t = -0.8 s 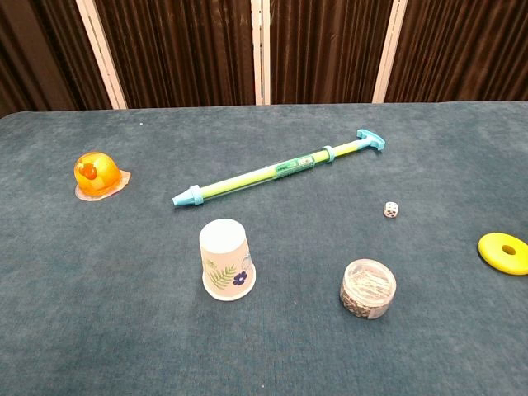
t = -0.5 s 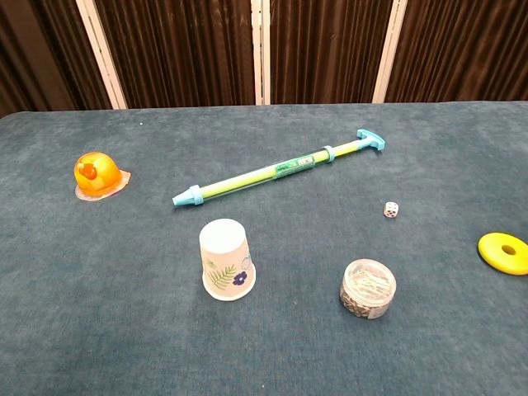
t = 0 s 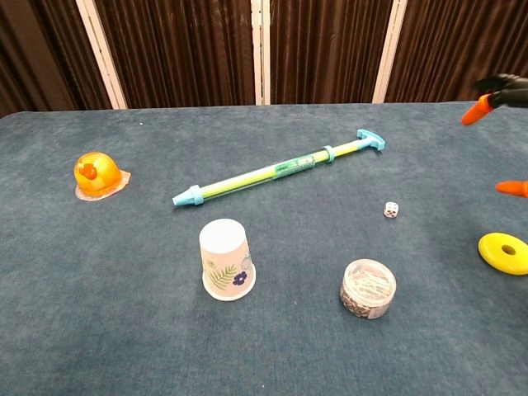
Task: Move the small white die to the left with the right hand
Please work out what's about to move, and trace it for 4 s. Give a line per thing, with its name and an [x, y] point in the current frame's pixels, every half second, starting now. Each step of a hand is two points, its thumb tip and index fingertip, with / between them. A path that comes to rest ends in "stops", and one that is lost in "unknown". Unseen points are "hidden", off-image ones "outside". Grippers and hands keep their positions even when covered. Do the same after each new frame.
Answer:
small white die: [391, 210] [391, 210] [391, 210] [391, 210] [390, 210] [388, 190] [394, 157] [382, 217] [344, 238]
right robot hand: [497, 187]/[464, 122] [420, 210]/[403, 166] [398, 213]/[390, 188] [397, 218]/[392, 201] [394, 217]/[393, 205] [392, 196]/[392, 184] [398, 163]/[397, 149] [444, 167]/[425, 131] [526, 190]/[522, 134]

